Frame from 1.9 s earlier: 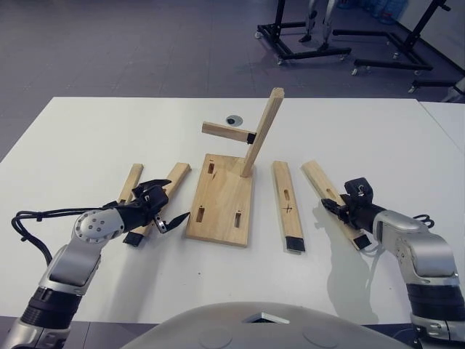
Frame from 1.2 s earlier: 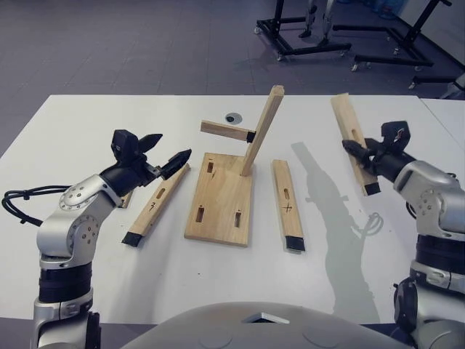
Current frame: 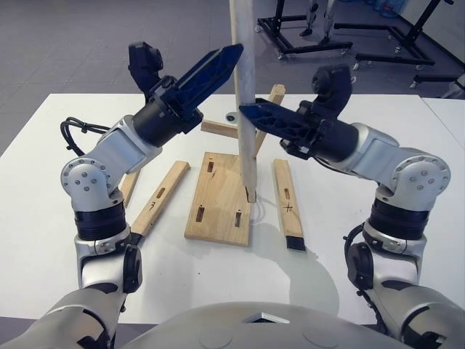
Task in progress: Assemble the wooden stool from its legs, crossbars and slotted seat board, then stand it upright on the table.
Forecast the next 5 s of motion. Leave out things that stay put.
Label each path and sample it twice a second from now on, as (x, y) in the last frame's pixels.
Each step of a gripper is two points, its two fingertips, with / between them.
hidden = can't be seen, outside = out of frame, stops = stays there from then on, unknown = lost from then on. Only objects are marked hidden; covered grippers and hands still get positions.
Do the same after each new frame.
wooden leg marked 1: (245, 98) (236, 116) (230, 130) (229, 135) (229, 138) (229, 143) (229, 148) (227, 151) (221, 150) (215, 149) (178, 105)
left gripper: (243, 45)/(236, 49) (251, 60)/(243, 66) (249, 95)/(245, 105) (248, 102)/(246, 111) (248, 100)/(247, 108) (249, 104)/(241, 109) (250, 108)/(236, 109) (248, 112)/(231, 111) (242, 115)/(229, 113) (236, 118)/(226, 115) (188, 75)/(179, 74)
right gripper: (239, 108)/(254, 100) (232, 126)/(245, 115) (228, 145)/(240, 128) (227, 150)/(239, 133) (227, 153)/(238, 136) (226, 156)/(237, 140) (225, 159)/(237, 143) (229, 158)/(239, 142) (242, 148)/(246, 132) (254, 139)/(253, 123) (253, 115)/(258, 94)

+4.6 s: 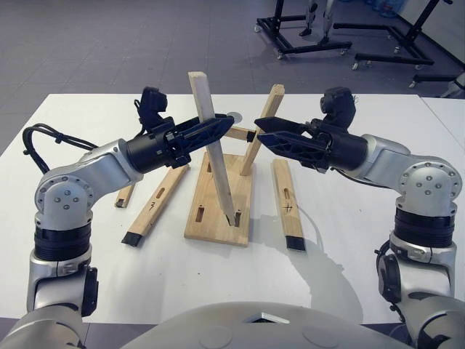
slotted wooden seat board: (221, 198) (221, 198) (221, 198) (221, 198) (221, 198) (221, 198) (221, 198) (221, 198) (221, 198) (223, 199) (237, 190)
wooden leg marked 1: (214, 148) (169, 95) (124, 41) (124, 33) (136, 36) (139, 38) (116, 44) (123, 62) (144, 74) (149, 80) (151, 87)
wooden leg marked 2: (262, 130) (262, 130) (262, 130) (262, 130) (262, 130) (262, 130) (262, 130) (262, 130) (262, 130) (262, 130) (248, 115)
short wooden crossbar: (228, 131) (228, 131) (228, 131) (228, 131) (228, 131) (228, 131) (228, 131) (228, 131) (228, 131) (228, 132) (219, 125)
left gripper: (235, 119)/(226, 116) (176, 65)/(168, 63) (117, 11)/(109, 11) (118, 0)/(110, 0) (135, 0)/(127, 0) (141, 0)/(133, 0) (113, 3)/(105, 5) (117, 18)/(110, 25) (138, 30)/(131, 36) (145, 39)/(137, 45) (147, 46)/(139, 52)
right gripper: (256, 137)/(254, 121) (252, 110)/(259, 87) (248, 83)/(264, 53) (226, 85)/(249, 48) (201, 93)/(229, 51) (202, 96)/(230, 54) (273, 105)/(283, 82) (205, 220)/(212, 179) (195, 253)/(190, 209) (204, 262)/(201, 214) (240, 254)/(230, 211)

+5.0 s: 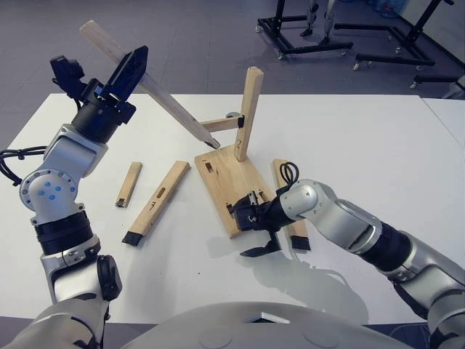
wooden leg marked 1: (151, 87) (146, 78) (144, 78) (159, 107) (165, 124) (167, 132) (170, 133) (172, 132) (175, 133) stops
left gripper: (147, 46)/(139, 52) (142, 35)/(134, 42) (143, 35)/(134, 41) (165, 78)/(154, 77) (173, 102)/(162, 97) (173, 112)/(163, 107) (177, 114)/(170, 108) (178, 113)/(171, 107) (181, 115)/(175, 109) (184, 116)/(178, 109) (185, 118)/(179, 110)
right gripper: (240, 254)/(230, 211) (233, 229)/(230, 186) (229, 207)/(232, 165) (236, 195)/(245, 158) (239, 193)/(249, 158) (239, 196)/(247, 162) (237, 196)/(246, 161) (236, 197)/(244, 162) stops

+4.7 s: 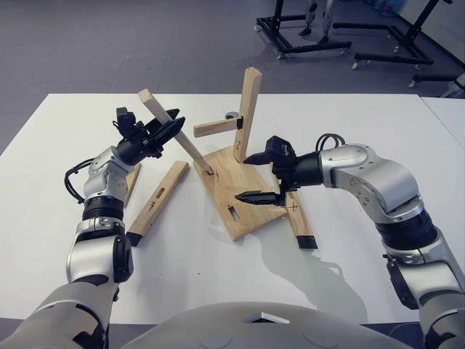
wooden leg marked 1: (177, 132) (176, 133) (176, 134) (177, 133) (179, 132) (183, 131) (184, 130) (185, 130) stops
left gripper: (185, 117)/(179, 109) (185, 119)/(179, 110) (186, 121)/(180, 111) (189, 121)/(183, 111) (192, 118)/(186, 110) (197, 118)/(190, 110) (197, 117)/(191, 109) (199, 117)/(192, 108) stops
right gripper: (235, 197)/(243, 162) (234, 197)/(242, 163) (233, 198)/(242, 163) (233, 198)/(242, 163) (231, 197)/(241, 162) (230, 199)/(240, 164) (230, 200)/(240, 165) (230, 200)/(240, 165) (225, 183)/(237, 150) (215, 140)/(230, 113) (206, 104)/(222, 83)

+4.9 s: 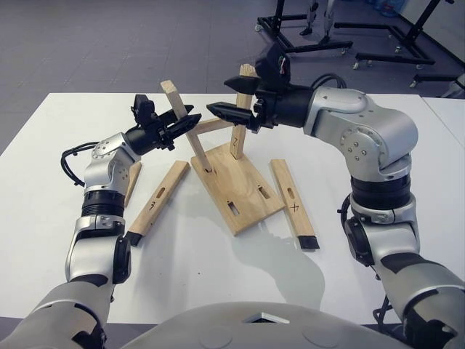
slotted wooden seat board: (237, 188) (238, 187) (240, 187) (240, 187) (241, 187) (241, 187) (243, 186) (244, 185) (246, 187) stops
wooden leg marked 1: (187, 127) (189, 127) (190, 127) (191, 127) (191, 127) (192, 127) (197, 126) (199, 126) (203, 127) (208, 130) (208, 130)
wooden leg marked 2: (243, 111) (244, 111) (246, 111) (246, 111) (247, 112) (248, 112) (254, 112) (256, 111) (260, 114) (266, 117) (265, 116)
short wooden crossbar: (215, 124) (216, 124) (217, 124) (218, 125) (219, 125) (219, 125) (224, 125) (226, 125) (230, 127) (236, 130) (235, 129)
left gripper: (201, 114)/(194, 106) (203, 115)/(195, 106) (205, 115)/(197, 106) (206, 115)/(198, 106) (206, 115)/(198, 106) (207, 115)/(199, 106) (213, 119)/(205, 109) (216, 120)/(208, 109) (220, 123)/(212, 112) (225, 128)/(218, 116) (225, 130)/(217, 117)
right gripper: (206, 106)/(224, 83) (202, 98)/(215, 81) (198, 89)/(207, 80) (201, 90)/(208, 82) (203, 90)/(209, 84) (206, 91)/(210, 86) (207, 88)/(211, 82) (216, 105)/(220, 101) (220, 88)/(225, 85) (222, 65)/(227, 62) (224, 116)/(228, 113)

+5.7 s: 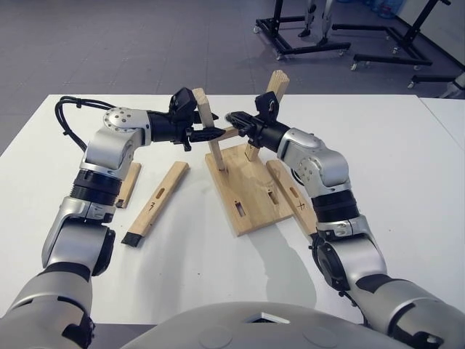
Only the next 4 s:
wooden leg marked 2: (266, 116) (265, 115) (264, 113) (264, 112) (263, 110) (260, 111) stops
left gripper: (226, 131)/(219, 117) (225, 130)/(218, 116) (224, 130)/(218, 116) (224, 129)/(217, 114) (225, 128)/(218, 113) (224, 132)/(215, 117) (225, 143)/(210, 125) (214, 147)/(197, 124) (181, 156)/(160, 135)
right gripper: (225, 117)/(230, 113) (224, 97)/(229, 93) (223, 76)/(228, 73) (222, 61)/(227, 58) (226, 70)/(231, 66) (228, 77)/(232, 74) (228, 78)/(232, 74) (239, 70)/(244, 67) (282, 108)/(288, 104)

